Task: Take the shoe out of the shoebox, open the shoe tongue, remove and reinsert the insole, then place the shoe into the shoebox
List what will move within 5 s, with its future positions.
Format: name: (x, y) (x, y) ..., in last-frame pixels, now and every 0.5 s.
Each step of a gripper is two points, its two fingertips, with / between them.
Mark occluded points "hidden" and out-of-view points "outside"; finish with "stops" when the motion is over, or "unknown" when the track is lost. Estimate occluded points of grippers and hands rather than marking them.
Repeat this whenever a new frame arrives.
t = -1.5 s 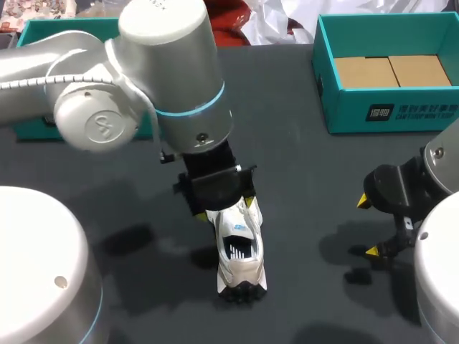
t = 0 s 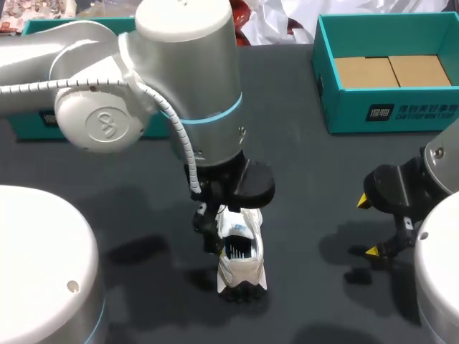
beige and white sneaker: (237, 240) (237, 240) (237, 240) (237, 240) (237, 240) (237, 240) (236, 236) (233, 213) (228, 173) (224, 159) (205, 114)
robot's left gripper: (234, 215)/(219, 254) (229, 225)/(236, 264) (238, 243)/(245, 284) (239, 247)/(243, 287) (242, 267)/(246, 306) (240, 280)/(244, 305) (241, 286)/(243, 294) (242, 268)/(243, 275) (230, 224)/(230, 230) (223, 208)/(223, 215) (206, 166)/(206, 172)

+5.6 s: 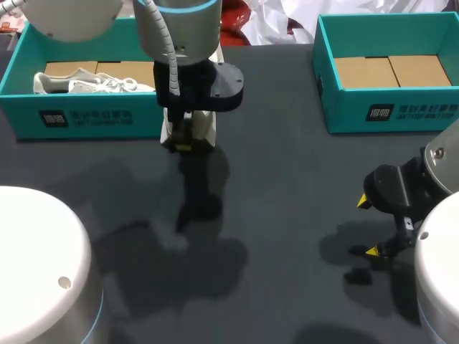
beige and white sneaker: (192, 95) (145, 49) (122, 38) (87, 22) (49, 6) (49, 3) (54, 1) (61, 4) (70, 15) (70, 24) (75, 30)
robot's left gripper: (185, 142)/(184, 148) (137, 93)/(137, 99) (112, 79)/(111, 84) (68, 48)/(67, 53) (32, 27)/(30, 31) (30, 18)/(26, 21) (30, 15)/(26, 18) (15, 20)/(9, 22) (12, 21)/(5, 21) (11, 25)/(5, 24) (17, 27)/(11, 27)

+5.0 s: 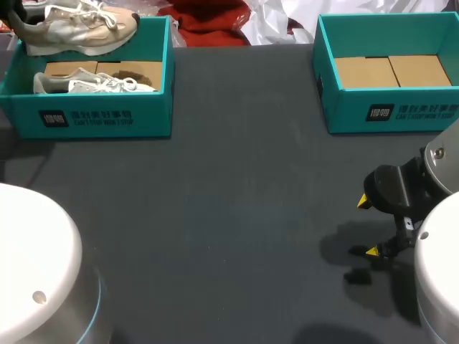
beige and white sneaker: (75, 30) (80, 38) (87, 41) (95, 46) (101, 53) (103, 56) (104, 59) stops
robot's left gripper: (17, 27)/(11, 27) (25, 37)/(19, 36) (32, 40)/(26, 39) (42, 45)/(36, 44) (49, 50)/(44, 49) (53, 55)/(48, 53) (54, 60)/(48, 59) (58, 62)/(45, 60) (64, 55)/(38, 51) (62, 36)/(29, 34) (50, 35)/(13, 34)

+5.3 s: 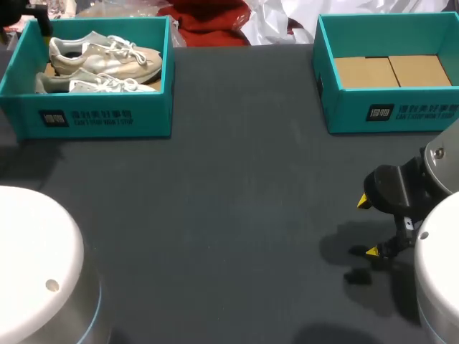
white and navy sneaker: (95, 93) (95, 93) (95, 93) (95, 93) (95, 93) (95, 93) (95, 93) (94, 93) (92, 89) (86, 75) (85, 65)
robot's left gripper: (44, 44)/(7, 42) (47, 45)/(9, 42) (53, 66)/(16, 62) (53, 80)/(21, 77) (54, 88)/(25, 87) (54, 94)/(30, 93) (50, 100)/(29, 99) (41, 104)/(34, 103) (35, 100)/(28, 100) (30, 82)/(23, 82) (26, 70)/(18, 70)

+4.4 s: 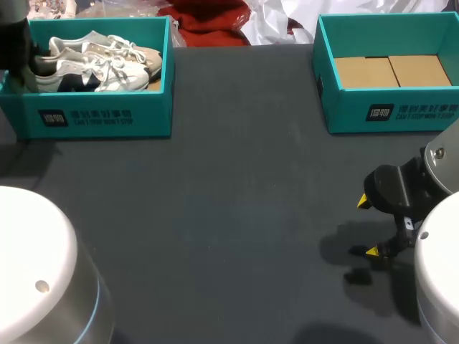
white and navy sneaker: (86, 77) (87, 67) (77, 57) (65, 49) (58, 36) (58, 30) (65, 33) (96, 74) (127, 114) (158, 150) (185, 170)
robot's left gripper: (30, 85)/(23, 85) (28, 73)/(20, 72) (17, 62)/(9, 62) outside outside outside outside outside (29, 108)/(20, 108) (71, 147)/(61, 147) (94, 170)/(85, 169)

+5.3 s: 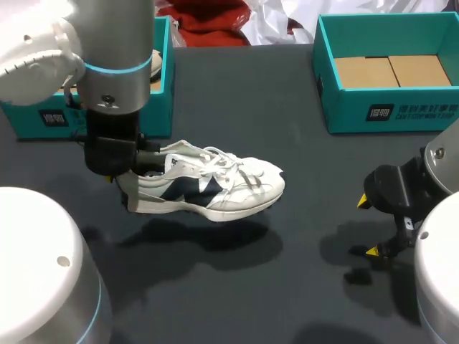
white and navy sneaker: (202, 182) (217, 192) (233, 201) (247, 206) (254, 217) (258, 225) stops
robot's left gripper: (121, 182)/(112, 181) (128, 181)/(119, 180) (153, 196)/(145, 195) (173, 204)/(165, 203) (185, 212)/(177, 211) (187, 218)/(179, 217) (188, 218)/(181, 217) (204, 217)/(171, 216) (193, 196)/(150, 206) (178, 194)/(136, 210) (158, 179)/(124, 205)

